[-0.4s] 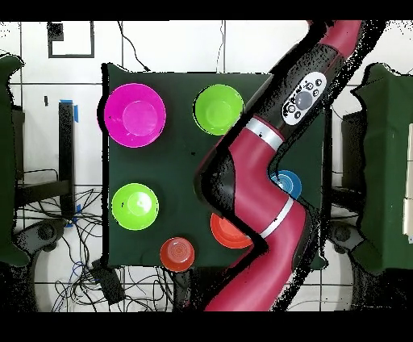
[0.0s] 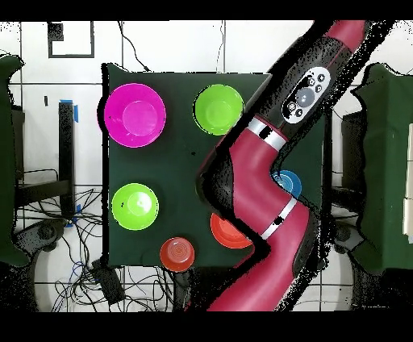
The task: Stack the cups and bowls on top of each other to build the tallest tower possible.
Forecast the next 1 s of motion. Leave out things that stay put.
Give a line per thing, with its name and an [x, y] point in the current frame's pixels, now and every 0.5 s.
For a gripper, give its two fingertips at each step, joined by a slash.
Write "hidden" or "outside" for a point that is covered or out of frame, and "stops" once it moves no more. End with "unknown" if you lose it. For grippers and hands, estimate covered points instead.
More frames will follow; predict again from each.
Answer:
gripper: outside/[265, 2] outside outside

